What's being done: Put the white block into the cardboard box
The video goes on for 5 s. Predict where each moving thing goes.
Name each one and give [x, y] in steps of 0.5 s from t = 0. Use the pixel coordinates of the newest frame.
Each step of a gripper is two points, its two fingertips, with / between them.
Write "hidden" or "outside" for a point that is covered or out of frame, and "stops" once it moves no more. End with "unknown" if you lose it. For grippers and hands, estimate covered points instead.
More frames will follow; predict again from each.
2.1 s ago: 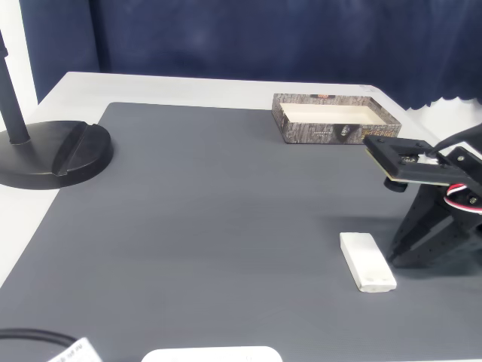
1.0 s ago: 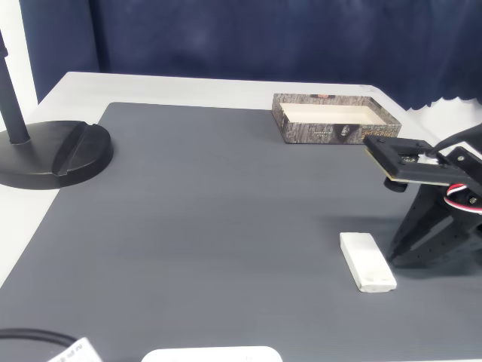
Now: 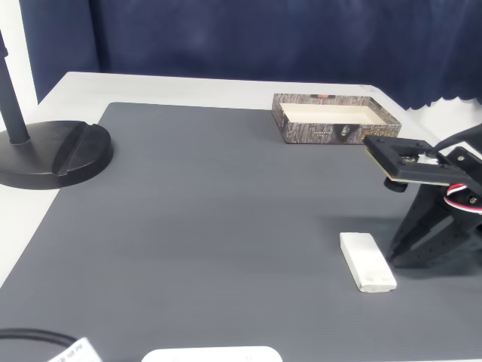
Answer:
black robot gripper: [389, 259]/[394, 264] [389, 259]/[394, 264] [392, 250]/[397, 255] [396, 241]/[401, 246] [398, 229]/[403, 235] [396, 222]/[402, 228] [389, 223]/[395, 229] [381, 224]/[388, 230] [374, 222]/[381, 228] [367, 220]/[374, 225] [364, 218]/[372, 223]

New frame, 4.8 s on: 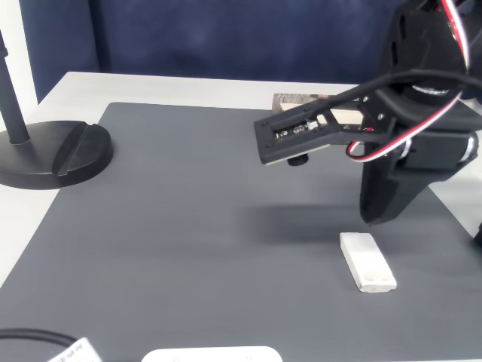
black robot gripper: [363, 218]/[370, 223] [366, 218]/[374, 222] [368, 219]/[379, 221] [369, 220]/[381, 222] [369, 223]/[381, 223] [370, 225]/[381, 224] [370, 225]/[381, 223] [369, 223]/[380, 222] [367, 223]/[379, 222] [366, 224]/[385, 222] [367, 224]/[404, 223]

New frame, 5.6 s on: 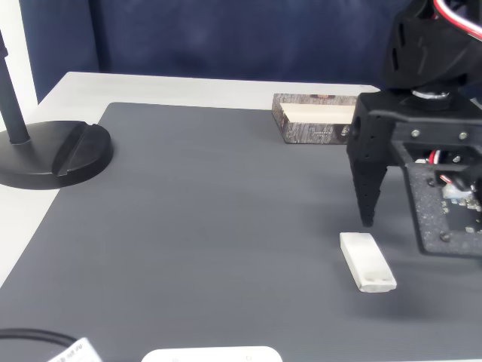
black robot gripper: [368, 225]/[426, 224] [361, 227]/[430, 228] [355, 229]/[432, 232] [350, 230]/[430, 236] [344, 231]/[428, 240] [339, 233]/[425, 243] [335, 236]/[420, 244] [330, 239]/[415, 245] [329, 243]/[411, 248] [331, 247]/[408, 252] [333, 251]/[404, 256]

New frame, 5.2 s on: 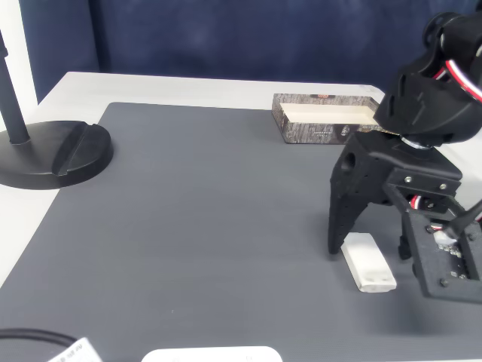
black robot gripper: [334, 253]/[403, 258] [335, 254]/[401, 259] [336, 255]/[399, 260] [337, 256]/[397, 261] [340, 260]/[394, 263] [345, 262]/[395, 264] [350, 263]/[397, 264] [352, 263]/[397, 264] [352, 263]/[396, 263] [351, 262]/[395, 262] [350, 262]/[392, 261]

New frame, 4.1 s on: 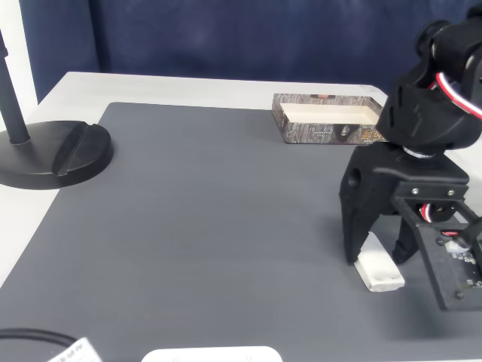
white rectangular block: [374, 262] [374, 262] [373, 262] [373, 256] [374, 250] [375, 243] [359, 205] [340, 158] [330, 122] [332, 107] [332, 102]
black robot gripper: [352, 262]/[396, 263] [351, 262]/[394, 262] [350, 262]/[392, 261] [352, 256]/[393, 255] [354, 248]/[394, 248] [356, 240]/[395, 241] [347, 202]/[374, 206] [336, 156]/[347, 163] [329, 119]/[330, 128] [330, 105]/[331, 112] [330, 100]/[333, 107]

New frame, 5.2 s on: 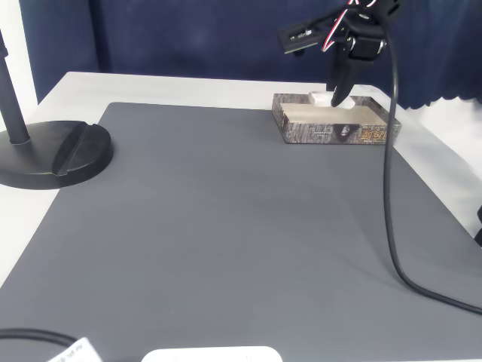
white rectangular block: [332, 100] [329, 108] [326, 115] [325, 120] stops
black robot gripper: [330, 98]/[334, 106] [327, 104]/[332, 112] [324, 110]/[329, 119] [324, 107]/[329, 115] [329, 88]/[333, 96] [334, 70]/[337, 77] [338, 74]/[341, 80] [342, 112]/[346, 117] [355, 156]/[360, 162] [374, 196]/[379, 202] [377, 207]/[383, 213]

